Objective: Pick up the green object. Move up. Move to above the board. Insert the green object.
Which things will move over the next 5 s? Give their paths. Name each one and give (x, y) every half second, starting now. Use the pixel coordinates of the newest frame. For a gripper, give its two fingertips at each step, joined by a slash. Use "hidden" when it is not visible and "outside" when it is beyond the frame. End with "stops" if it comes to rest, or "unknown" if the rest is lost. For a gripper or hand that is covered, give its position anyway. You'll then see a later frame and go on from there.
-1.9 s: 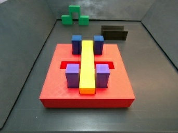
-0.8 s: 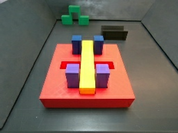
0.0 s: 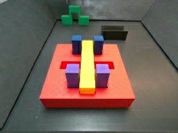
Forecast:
green arch-shaped block: (75, 16) (75, 16) (75, 16) (75, 16) (74, 15) (75, 15) (75, 15) (74, 9) hidden hidden hidden
gripper: (83, 4)/(68, 3) (81, 8)/(67, 6) (81, 11)/(67, 9) (81, 13)/(67, 11) (77, 11)/(71, 11) (78, 11)/(72, 10) (78, 11)/(72, 10) (78, 3)/(71, 2) outside outside outside

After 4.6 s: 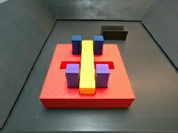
green arch-shaped block: hidden hidden hidden hidden (84, 8) (88, 26) (92, 38) (92, 42) (88, 42) (87, 44) (88, 47)
gripper: outside outside outside outside outside (93, 16)/(76, 18) (100, 33)/(85, 35) (99, 35)/(84, 36) (94, 36)/(79, 37) (94, 39)/(80, 40) (94, 41)/(80, 42)

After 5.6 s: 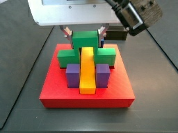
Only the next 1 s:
gripper: (92, 45)/(79, 46) (95, 47)/(81, 48) (92, 50)/(79, 50)

